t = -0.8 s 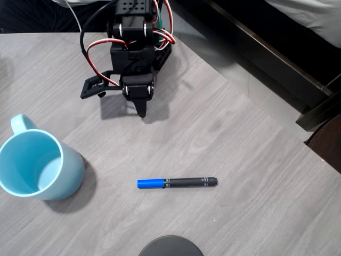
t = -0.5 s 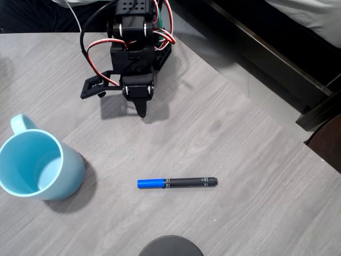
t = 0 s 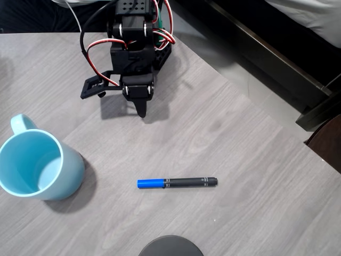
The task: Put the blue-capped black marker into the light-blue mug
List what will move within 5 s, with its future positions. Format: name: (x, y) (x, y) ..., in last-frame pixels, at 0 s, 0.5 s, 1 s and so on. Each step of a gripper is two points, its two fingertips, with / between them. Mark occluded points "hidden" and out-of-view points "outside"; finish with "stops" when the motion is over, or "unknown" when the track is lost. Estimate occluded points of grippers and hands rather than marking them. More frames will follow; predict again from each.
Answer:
blue-capped black marker: (177, 183) (177, 183) (177, 183) (177, 183) (177, 183) (177, 183) (177, 183) (168, 184) (152, 185) (136, 187) (63, 163)
gripper: (143, 116)/(143, 116) (144, 116)/(144, 116) (150, 116)/(150, 116) (153, 120)/(153, 120) (149, 126)/(149, 126) (193, 163)/(195, 170) (193, 177)/(194, 194) (190, 177)/(191, 189) (186, 180)/(186, 186) (159, 188)/(157, 194) (76, 166)/(67, 169)

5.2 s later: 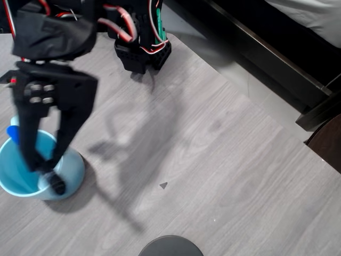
blue-capped black marker: (36, 161) (47, 172) (30, 161) (36, 164) (34, 174) stops
gripper: (49, 172)/(38, 173) (57, 187)/(48, 187) (34, 173)/(24, 172) (41, 176)/(31, 175) (50, 178)/(23, 176) (92, 155)/(91, 156) (126, 135)/(126, 135) (134, 136)/(134, 136) (138, 130)/(138, 130) (140, 119)/(140, 119) (140, 116)/(140, 116)

